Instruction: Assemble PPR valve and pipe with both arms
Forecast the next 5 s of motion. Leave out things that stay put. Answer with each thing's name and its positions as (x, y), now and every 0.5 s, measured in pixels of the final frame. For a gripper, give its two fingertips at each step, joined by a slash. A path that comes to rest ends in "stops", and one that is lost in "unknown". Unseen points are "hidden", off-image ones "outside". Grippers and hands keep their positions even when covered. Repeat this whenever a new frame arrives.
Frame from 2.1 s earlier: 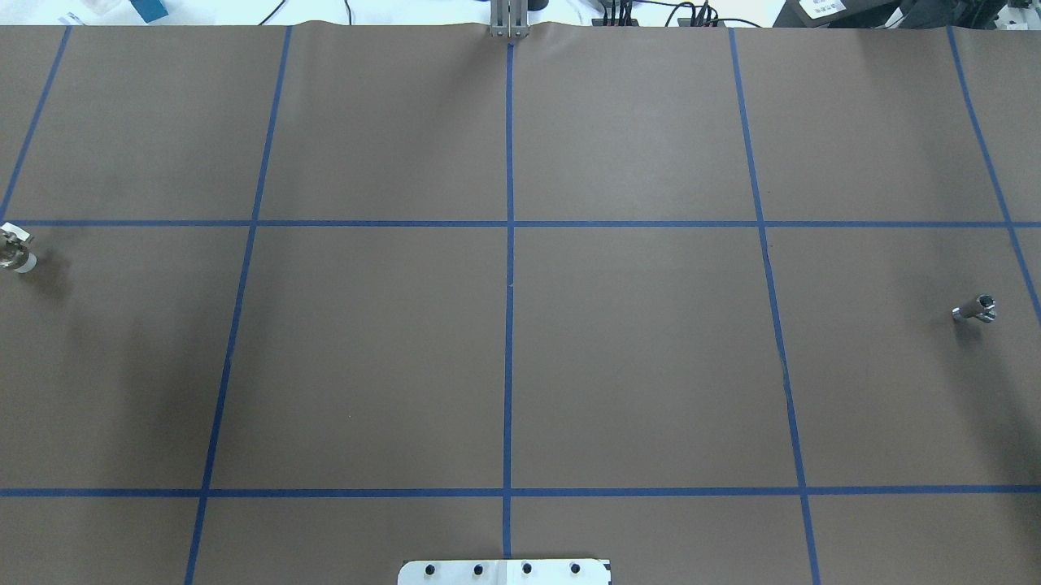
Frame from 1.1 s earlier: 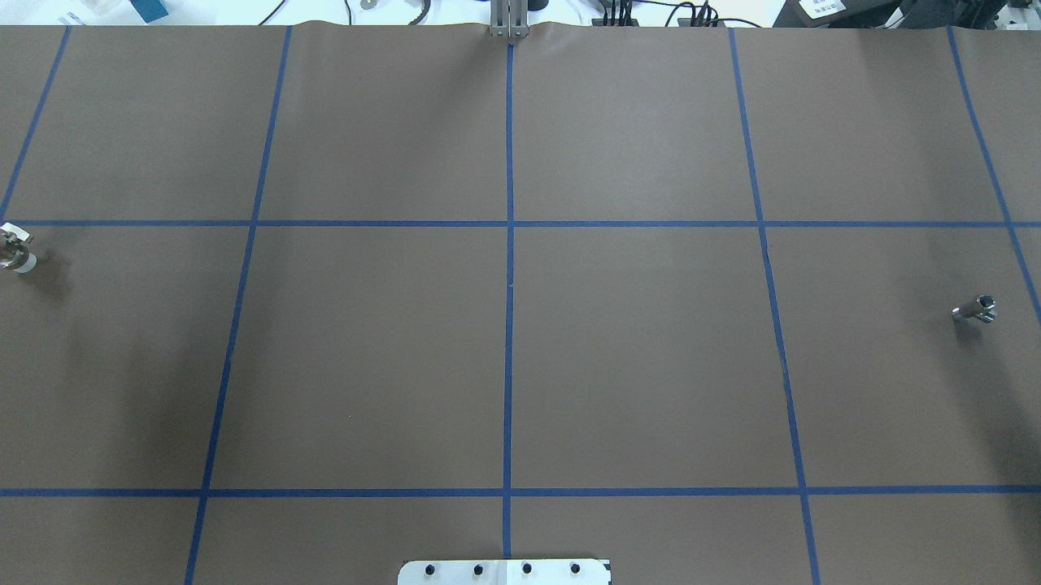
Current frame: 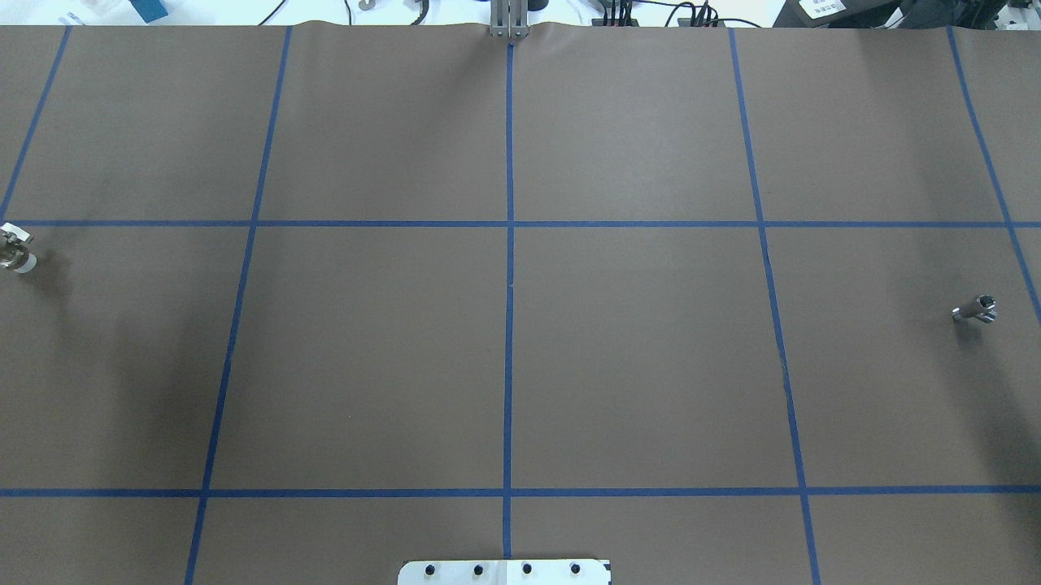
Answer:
white and metal PPR valve: (15, 250) (15, 250) (15, 250) (15, 250) (15, 250) (15, 250) (15, 250) (15, 250) (14, 250) (37, 248) (143, 245)
robot's left gripper: outside outside/(4, 246) outside/(3, 251) outside/(9, 255) outside/(9, 257) outside/(5, 255) outside/(0, 252) outside/(2, 241) outside outside outside/(7, 184)

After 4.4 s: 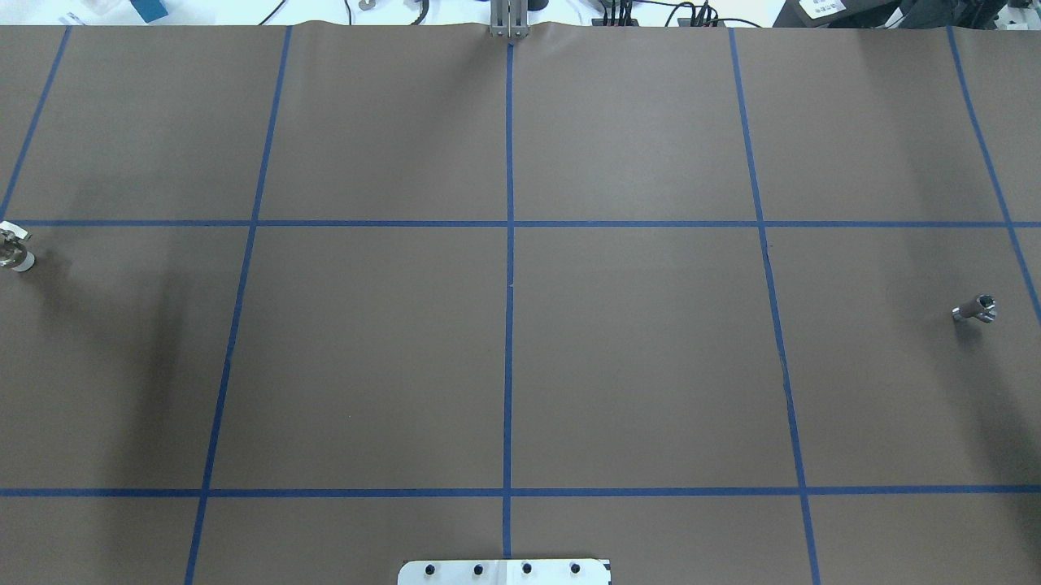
white and metal PPR valve: (11, 249) (118, 246) (224, 243) (357, 267) (445, 281) (504, 294) (506, 301) stops
robot's left gripper: outside outside (128, 203)/(154, 200) (370, 268)/(397, 262) (476, 279)/(501, 272) (490, 286)/(514, 280) (491, 292)/(515, 286) (492, 294)/(518, 288) (476, 290)/(539, 275) (407, 288)/(473, 276) (353, 290)/(421, 283)
robot's right gripper: outside outside outside outside outside outside outside outside outside (1032, 305)/outside (982, 297)/outside

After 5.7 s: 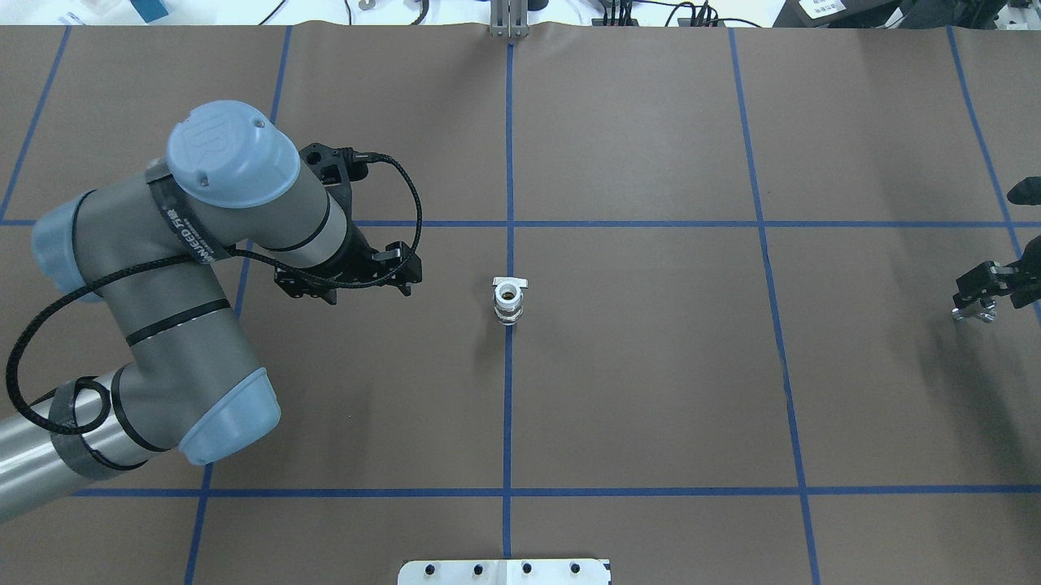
chrome pipe fitting: (976, 309) (972, 307) (969, 304) (877, 274) (766, 237) (665, 220) (586, 241) (533, 261) (517, 273) (512, 278) (512, 281)
robot's left gripper: (337, 295)/(405, 288) (334, 296)/(402, 289) (334, 297)/(402, 289) (324, 296)/(392, 289) (231, 288)/(300, 289) (98, 259)/(168, 272) (66, 252)/(135, 267) stops
robot's right gripper: (955, 306)/(1007, 304) (954, 305)/(998, 304) (960, 302)/(978, 302) (929, 270)/(948, 270) (799, 208)/(819, 211) (627, 213)/(647, 220) (546, 235)/(566, 244) (520, 253)/(540, 262) (506, 264)/(525, 273) (502, 271)/(522, 280) (502, 275)/(521, 284)

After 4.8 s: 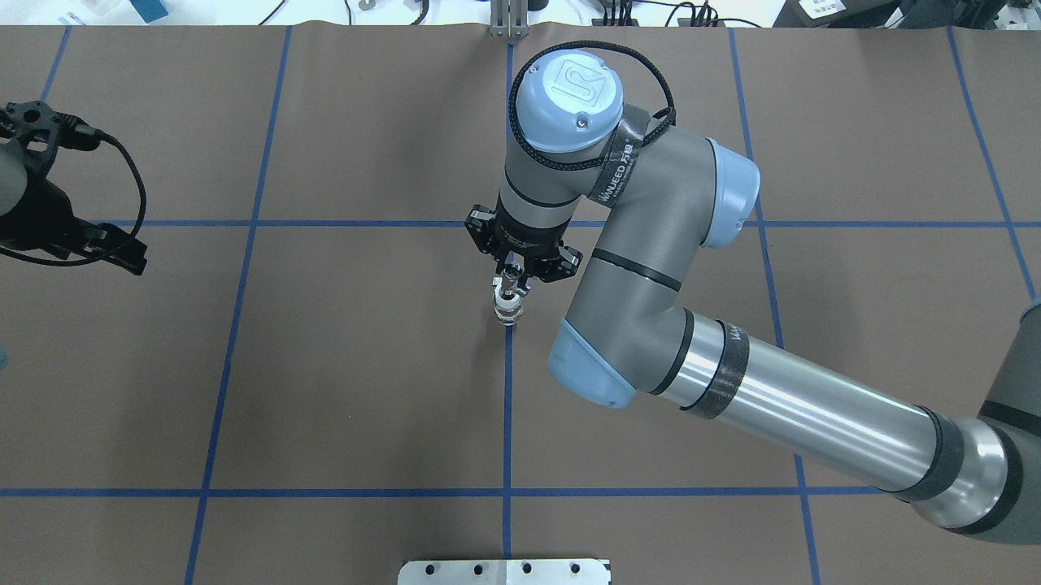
robot's left gripper: (69, 251)/(138, 266) (69, 251)/(138, 266) (69, 251)/(138, 266) (69, 251)/(138, 266) (69, 250)/(138, 266) (69, 250)/(139, 265) (68, 251)/(138, 266) (69, 251)/(138, 266) (70, 249)/(140, 264) (56, 244)/(126, 258) outside/(44, 238)
robot's right gripper: (502, 273)/(521, 282) (501, 277)/(520, 286) (500, 277)/(519, 286) (499, 277)/(518, 285) (499, 279)/(518, 288) (499, 280)/(518, 288) (496, 278)/(524, 290) (494, 276)/(527, 292) (488, 256)/(541, 283) (601, 257)/(665, 284) (776, 248)/(842, 262)

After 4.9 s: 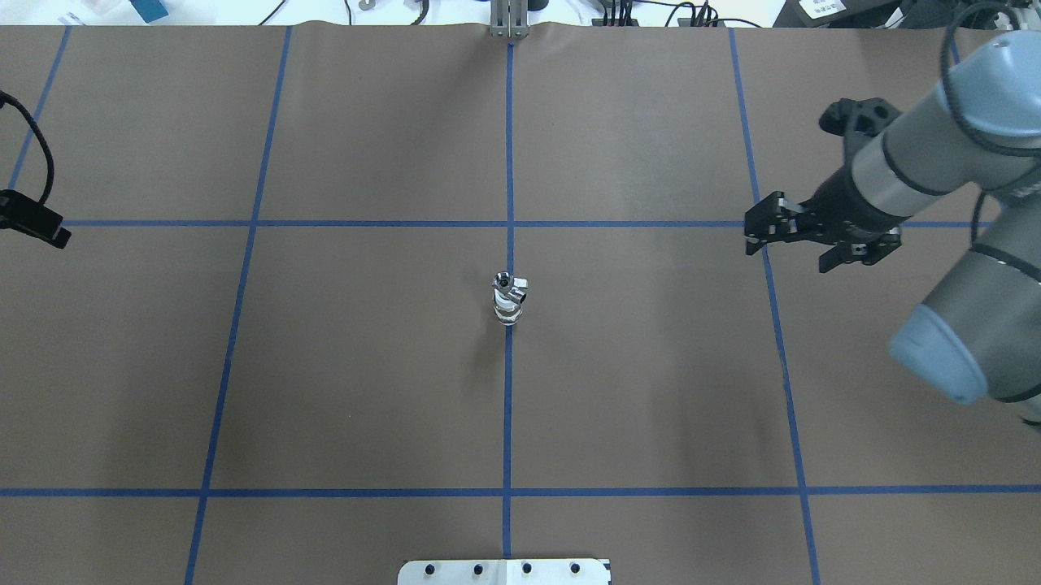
robot's left gripper: outside/(58, 240) outside outside outside outside outside outside outside outside stops
robot's right gripper: (749, 251)/(816, 267) (936, 235)/(1000, 240) outside outside outside outside outside outside stops

